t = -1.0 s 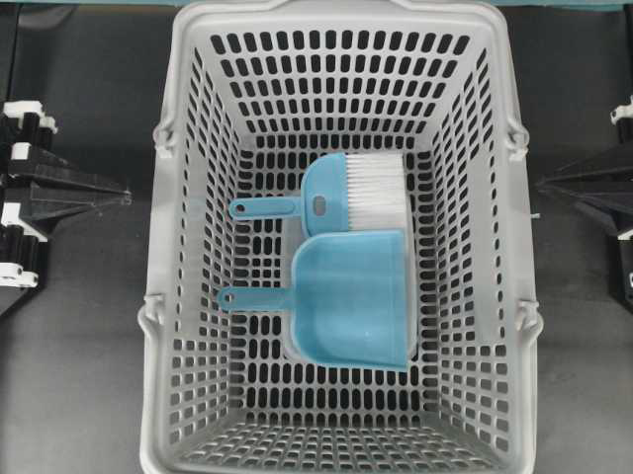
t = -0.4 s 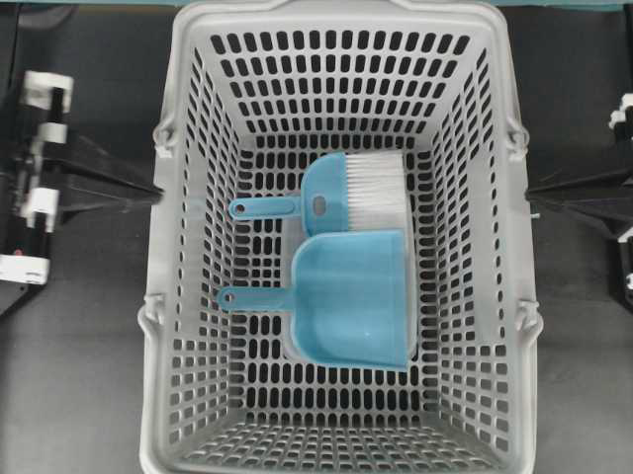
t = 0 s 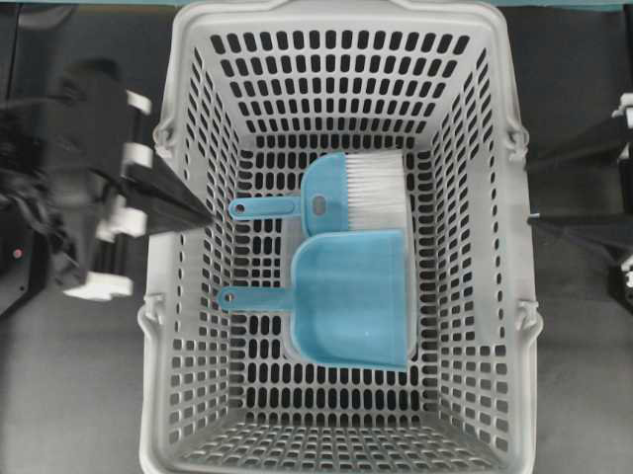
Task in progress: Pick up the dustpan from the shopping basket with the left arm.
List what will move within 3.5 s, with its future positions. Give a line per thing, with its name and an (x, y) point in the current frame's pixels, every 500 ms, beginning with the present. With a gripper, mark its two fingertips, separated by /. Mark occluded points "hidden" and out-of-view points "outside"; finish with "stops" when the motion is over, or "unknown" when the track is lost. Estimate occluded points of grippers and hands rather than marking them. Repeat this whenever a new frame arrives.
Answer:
blue plastic dustpan: (336, 299) (336, 299) (336, 299) (336, 299) (339, 294) (359, 252) (357, 249) (355, 247)
robot's left gripper: (213, 217)/(212, 225) (260, 214)/(254, 288) (280, 258)/(273, 329) (268, 280)/(266, 313) (279, 273)/(277, 302) (288, 233)/(285, 267) (283, 227)/(280, 261) (284, 227)/(281, 261)
robot's right gripper: (541, 237)/(538, 166) (541, 240)/(539, 154) (543, 234)/(543, 148) (543, 235)/(542, 150) (547, 237)/(546, 153) (557, 236)/(556, 151) stops

